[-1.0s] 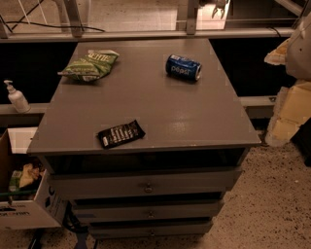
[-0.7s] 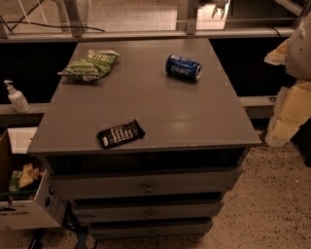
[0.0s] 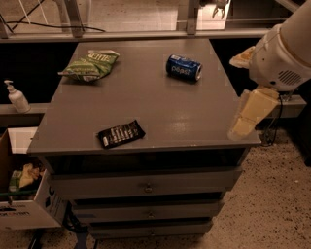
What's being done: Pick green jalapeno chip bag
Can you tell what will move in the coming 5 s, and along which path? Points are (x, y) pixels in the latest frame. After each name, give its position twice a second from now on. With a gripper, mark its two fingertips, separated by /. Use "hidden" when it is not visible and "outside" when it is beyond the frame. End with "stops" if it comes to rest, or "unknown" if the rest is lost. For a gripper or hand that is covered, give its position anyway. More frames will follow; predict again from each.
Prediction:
robot gripper: (231, 62)/(234, 137) (207, 60)/(209, 132) (184, 57)/(184, 127) (179, 53)/(184, 126) (162, 47)/(172, 119) (145, 50)/(155, 118) (138, 52)/(147, 117) (131, 46)/(139, 111) (123, 38)/(128, 101) (117, 34)/(115, 94) (109, 35)/(95, 87)

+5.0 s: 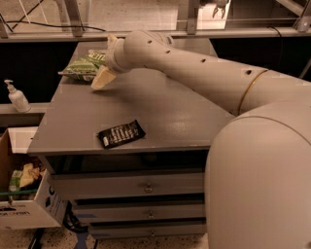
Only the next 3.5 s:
green jalapeno chip bag: (90, 66) (88, 60) (87, 55) (88, 55) (88, 53) (86, 53) (85, 56) (84, 57)
robot gripper: (109, 35)/(95, 87) (103, 43)/(90, 74) (97, 49)/(91, 61) (97, 49)/(94, 56) (97, 48)/(95, 52) (96, 44)/(94, 48) (94, 38)/(93, 43) (92, 34)/(91, 39)

